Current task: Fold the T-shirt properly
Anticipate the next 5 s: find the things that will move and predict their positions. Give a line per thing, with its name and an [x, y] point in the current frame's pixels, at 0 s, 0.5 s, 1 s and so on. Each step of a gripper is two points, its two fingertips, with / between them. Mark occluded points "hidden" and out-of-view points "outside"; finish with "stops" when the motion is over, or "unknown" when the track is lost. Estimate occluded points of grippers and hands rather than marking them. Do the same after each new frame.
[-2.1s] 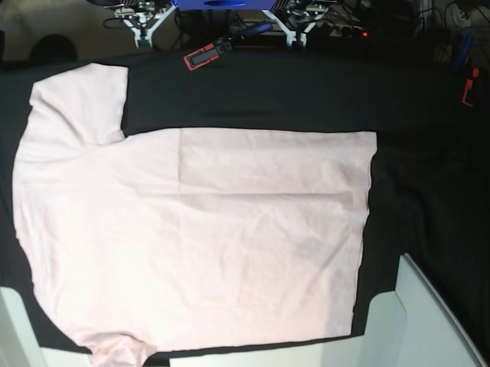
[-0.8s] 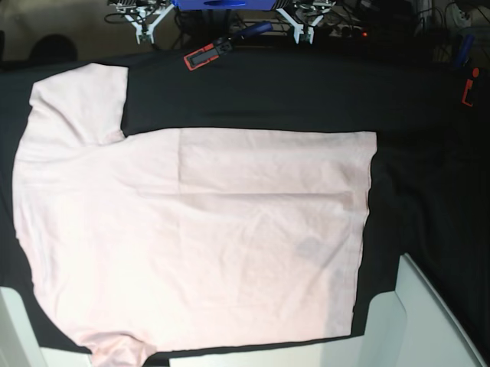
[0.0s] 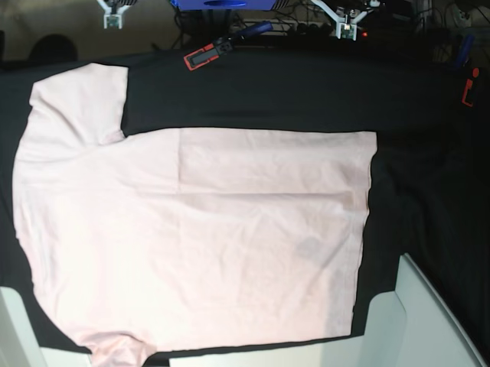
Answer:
robot's left gripper: [337, 20]/[337, 20] [395, 56]/[395, 56] [407, 100]/[407, 100] [408, 101]/[408, 101] [402, 88]/[402, 88] [402, 93]/[402, 93] [402, 94]/[402, 94] [402, 94]/[402, 94] [402, 97]/[402, 97] [415, 99]/[396, 105] [398, 132]/[380, 139]
robot's right gripper: outside [68, 38]/[68, 38] [45, 92]/[32, 90] [45, 87]/[21, 76] [37, 83]/[19, 69] [25, 100]/[1, 89] [40, 108]/[19, 94] [52, 99]/[33, 84] [56, 94]/[45, 86] [61, 94]/[60, 93] [61, 94]/[61, 93]

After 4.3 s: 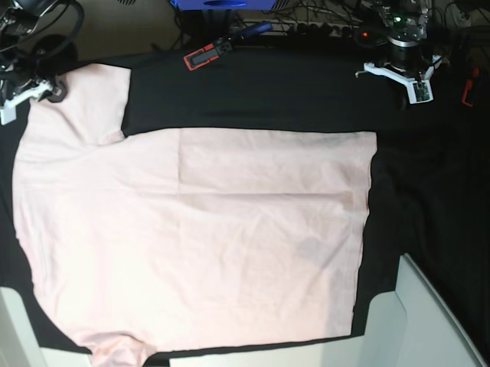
pale pink T-shirt: [185, 223] [185, 223] [185, 223] [185, 223] [185, 223] [185, 223] [185, 223] [185, 223] [191, 214] [194, 204] [194, 200]
robot's left gripper: [405, 102]/[399, 103] [408, 117]/[389, 123] [383, 130]/[364, 136] [381, 132]/[363, 139] [375, 131]/[358, 138] [376, 137]/[359, 144] [358, 144]/[340, 150] [349, 145]/[348, 145] [375, 128]/[373, 128] [379, 105]/[378, 105] [381, 97]/[380, 97]
robot's right gripper: [63, 96]/[57, 92] [61, 94]/[61, 93] [61, 94]/[61, 93] [61, 94]/[61, 93] [61, 94]/[61, 93] [61, 94]/[61, 94] [61, 95]/[60, 94] [61, 95]/[61, 94] [49, 89]/[48, 89] [45, 70]/[44, 70] [36, 65]/[35, 64]

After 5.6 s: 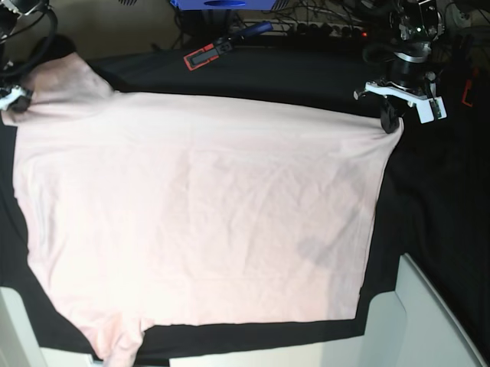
pale pink T-shirt: [193, 203] [191, 214] [191, 227] [191, 236] stops
robot's left gripper: [387, 125]/[385, 126] [388, 139]/[387, 140] [381, 160]/[380, 160] [378, 179]/[377, 179] [371, 191]/[370, 191] [379, 215]/[367, 223] [431, 199]/[417, 208] [414, 129]/[414, 129] [413, 122]/[413, 122] stops
robot's right gripper: [26, 104]/[25, 104] [24, 121]/[23, 120] [16, 145]/[15, 145] [17, 174]/[16, 173] [26, 193]/[26, 192] [35, 225]/[21, 213] [41, 169]/[28, 161] [70, 141]/[58, 132] [74, 138]/[63, 128] [75, 147]/[65, 137] [70, 148]/[69, 148]

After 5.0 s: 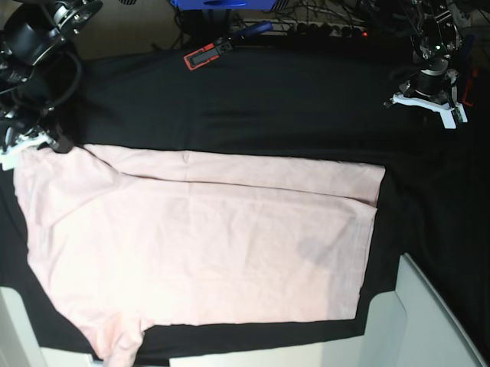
robot's left gripper: [413, 120]/[413, 120] [413, 120]/[413, 120] [412, 113]/[412, 114] [412, 112]/[411, 112] [412, 112]/[411, 112] [412, 113]/[411, 113] [411, 114]/[410, 115] [418, 119]/[403, 126] stops
robot's right gripper: [70, 148]/[69, 147] [88, 189]/[88, 189] [96, 232]/[95, 232] [106, 247]/[105, 246] [128, 256]/[127, 256] [129, 264]/[128, 264] [131, 275]/[116, 265] [61, 218]/[48, 207] [42, 162]/[34, 143] [35, 167]/[32, 145] [39, 177]/[37, 154]

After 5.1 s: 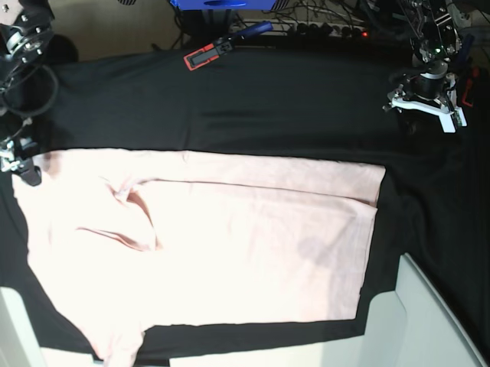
pale pink T-shirt: [190, 239] [190, 239] [190, 239] [190, 239] [190, 239] [191, 237] [194, 230] [196, 213] [197, 194] [194, 176] [196, 170]
robot's left gripper: [421, 120]/[402, 129] [420, 129]/[401, 139] [416, 168]/[398, 180] [383, 161]/[365, 173] [379, 169]/[362, 181] [367, 170]/[366, 171] [375, 153]/[374, 154] [382, 129]/[380, 130] [382, 103]/[380, 104] [389, 98]/[387, 98] [388, 84]/[386, 84]
robot's right gripper: [42, 179]/[41, 157] [51, 171]/[51, 170] [51, 171]/[51, 170] [54, 170]/[54, 169] [54, 170]/[54, 168] [54, 169]/[54, 168] [52, 159]/[52, 158] [50, 129]/[49, 128] [51, 109]/[51, 108] [42, 92]/[42, 92] [42, 92]/[41, 92]

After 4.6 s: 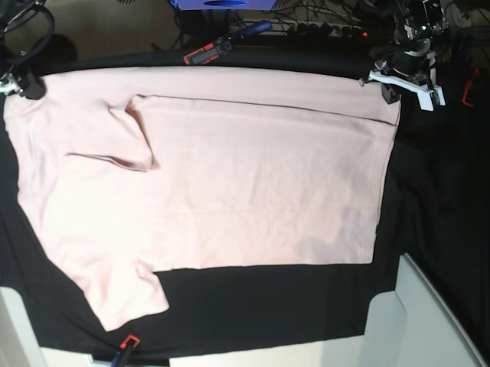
pale pink T-shirt: [194, 174] [196, 170] [197, 166] stops
robot's left gripper: [389, 95]/[387, 95] [388, 84]/[386, 84] [387, 75]/[385, 75] [387, 74]/[386, 75] [434, 59]/[423, 66] [450, 133]/[437, 138] [436, 165]/[423, 170] [436, 175]/[424, 181] [436, 174]/[423, 179] [435, 166]/[422, 171] [435, 166]/[422, 171]
robot's right gripper: [41, 94]/[41, 93] [42, 91]/[41, 90] [42, 88]/[42, 87] [45, 86]/[43, 81] [35, 77]/[28, 64] outside [38, 214]/[22, 209] [51, 207]/[32, 197] [52, 202]/[31, 194] [28, 205]/[7, 196] [45, 202]/[24, 192]

